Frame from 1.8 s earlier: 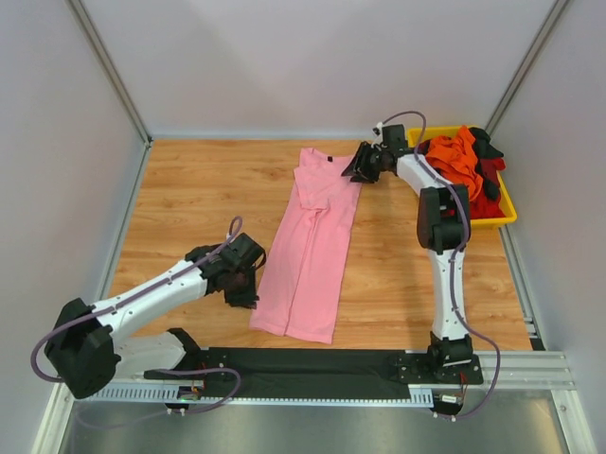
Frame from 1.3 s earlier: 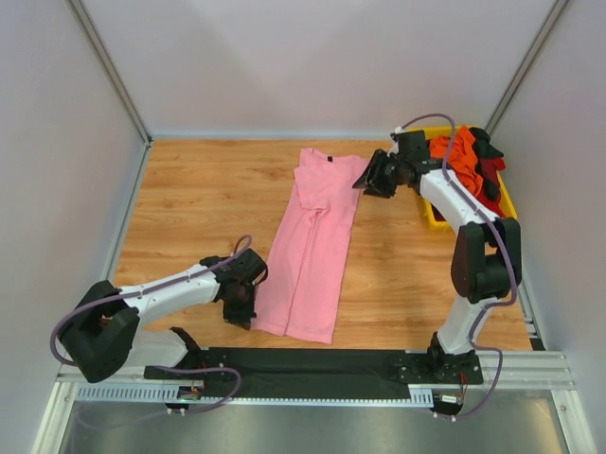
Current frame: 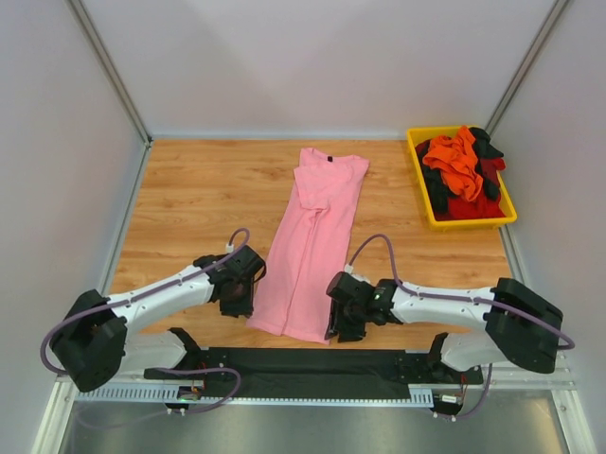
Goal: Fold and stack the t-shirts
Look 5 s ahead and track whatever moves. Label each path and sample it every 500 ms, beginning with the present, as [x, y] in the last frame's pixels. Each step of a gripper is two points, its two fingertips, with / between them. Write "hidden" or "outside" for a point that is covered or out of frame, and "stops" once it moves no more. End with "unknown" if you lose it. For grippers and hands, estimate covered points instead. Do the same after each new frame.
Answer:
pink t-shirt: [312, 246] [312, 246] [312, 246] [315, 247] [317, 248] [320, 249] [320, 249] [320, 249] [321, 244] [323, 233] [324, 220]
robot's left gripper: [239, 315]/[248, 315] [248, 318]/[257, 318] [248, 321]/[257, 321] [254, 321]/[268, 321] [260, 334]/[271, 333] [264, 329]/[274, 328] [264, 334]/[274, 332] [269, 333]/[269, 333] [276, 323]/[276, 323] [288, 286]/[288, 286] [288, 237]/[288, 237]
robot's right gripper: [326, 338]/[337, 340] [325, 343]/[328, 343] [329, 342]/[329, 342] [340, 341]/[340, 341] [352, 342]/[352, 342] [354, 342]/[354, 342] [354, 343]/[354, 343] [354, 342]/[354, 342] [350, 335]/[350, 335] [359, 294]/[359, 294] [362, 254]/[362, 254]

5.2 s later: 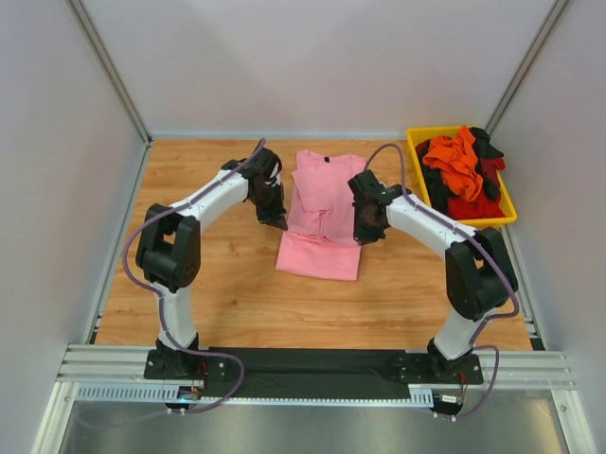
robot's left gripper: [287, 228]/[287, 228] [290, 215]/[290, 215] [291, 207]/[291, 207] [292, 203]/[292, 203] [284, 206]/[286, 205] [300, 211]/[300, 211] [296, 189]/[297, 189] [293, 192]/[294, 192] [290, 199]/[291, 199] stops
robot's right gripper: [361, 243]/[361, 243] [354, 220]/[354, 220] [359, 212]/[359, 212] [358, 207]/[358, 207] [358, 208]/[361, 209] [347, 214]/[349, 214] [352, 200]/[355, 200] [356, 205]/[360, 205] [364, 207]/[366, 207] [365, 201]/[367, 201] [357, 205]/[357, 205]

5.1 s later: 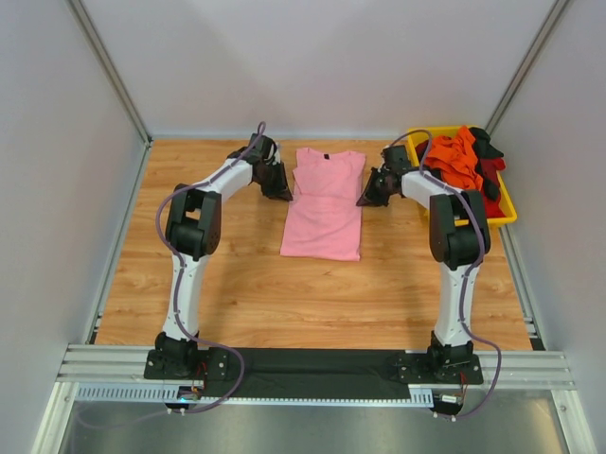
pink t-shirt: [325, 205] [328, 205] [330, 205] [330, 205] [330, 205] [331, 206] [331, 207] [334, 209] [336, 214] [336, 235] [336, 238]
robot's left gripper: [289, 199]/[291, 198] [281, 197]/[287, 195] [284, 246]/[291, 244] [285, 251]/[292, 249] [285, 256]/[285, 256] [278, 252]/[282, 251] [285, 257]/[292, 254] [289, 257]/[294, 255] [294, 262]/[294, 262] [290, 285]/[290, 285] [291, 278]/[291, 278]
robot's right gripper: [360, 204]/[360, 204] [364, 202]/[371, 206] [363, 256]/[375, 262] [359, 258]/[370, 264] [362, 261]/[363, 262] [363, 262]/[363, 262] [365, 263]/[365, 263] [368, 264]/[368, 264] [373, 268]/[373, 268] [377, 291]/[377, 291] [383, 288]/[383, 288]

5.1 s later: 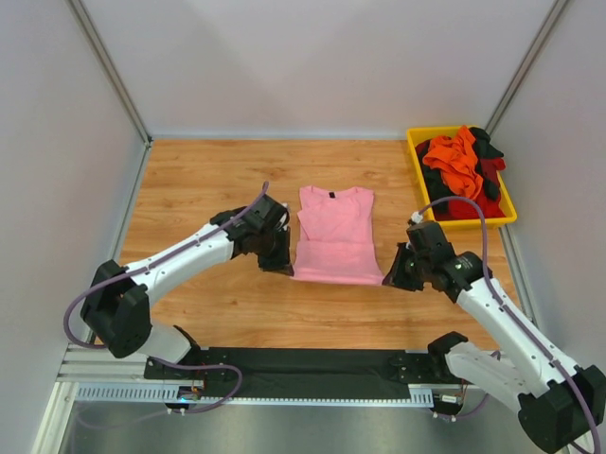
pink t-shirt: [336, 237] [337, 222] [337, 217] [337, 212] [337, 207] stops
robot's left gripper: [292, 273]/[292, 273] [295, 222]/[295, 222] [304, 190]/[304, 190] [308, 177]/[308, 177] [294, 173]/[300, 171] [302, 205]/[308, 204] [297, 219]/[297, 219] [293, 182]/[302, 180] [296, 184]/[306, 183] [304, 175]/[313, 174] [309, 174]/[309, 174]
robot's right gripper: [384, 283]/[384, 283] [386, 231]/[386, 231] [381, 195]/[381, 195] [376, 181]/[376, 181] [371, 173]/[382, 175] [369, 200]/[378, 202] [366, 209]/[376, 211] [365, 210]/[377, 213] [361, 213]/[372, 216] [358, 213]/[368, 216] [362, 225]/[371, 229]

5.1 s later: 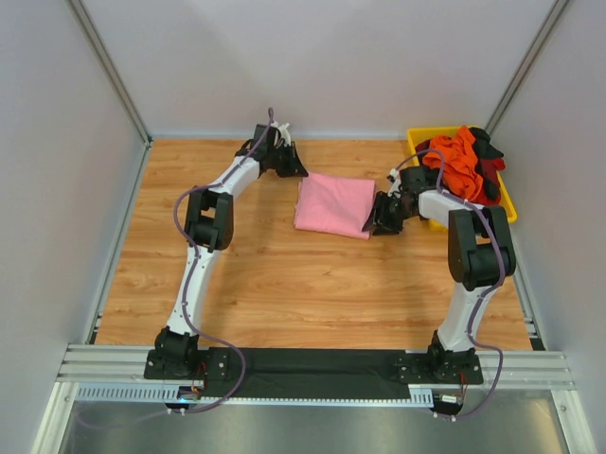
pink t-shirt: [334, 205] [331, 201] [331, 201] [331, 201] [332, 201] [332, 202] [331, 203] [329, 206] [329, 206] [326, 205] [302, 198]
robot's left gripper: [307, 174]/[307, 174] [291, 175]/[297, 172] [290, 197]/[297, 195] [293, 219]/[301, 218] [294, 223]/[300, 223] [296, 223]/[296, 223] [292, 223]/[292, 223] [282, 221]/[290, 221] [290, 195]/[300, 195] [298, 203]/[298, 203] [270, 197]/[270, 197]
robot's right gripper: [364, 229]/[373, 233] [364, 227]/[372, 231] [361, 226]/[371, 229] [359, 231]/[368, 233] [360, 232]/[365, 233] [365, 232]/[365, 232] [364, 235]/[364, 235] [359, 235]/[370, 238] [362, 219]/[376, 223] stops

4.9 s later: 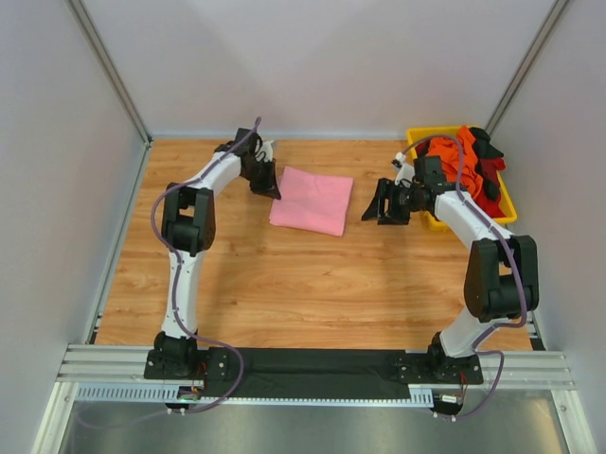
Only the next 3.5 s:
pink t-shirt: [312, 201] [254, 189] [202, 179] [186, 178] stops
robot's left gripper: [279, 197]/[279, 197] [201, 184]/[201, 184] [168, 180]/[168, 180] [155, 177]/[155, 177] [140, 181]/[165, 170] [229, 199]/[255, 198] [250, 215]/[273, 227] [247, 220]/[270, 233]
robot's right gripper: [363, 218]/[377, 222] [363, 215]/[378, 219] [363, 215]/[377, 218] [363, 213]/[376, 216] [355, 213]/[378, 218] [376, 211]/[404, 216] [389, 225]/[418, 230] [386, 229]/[415, 234]

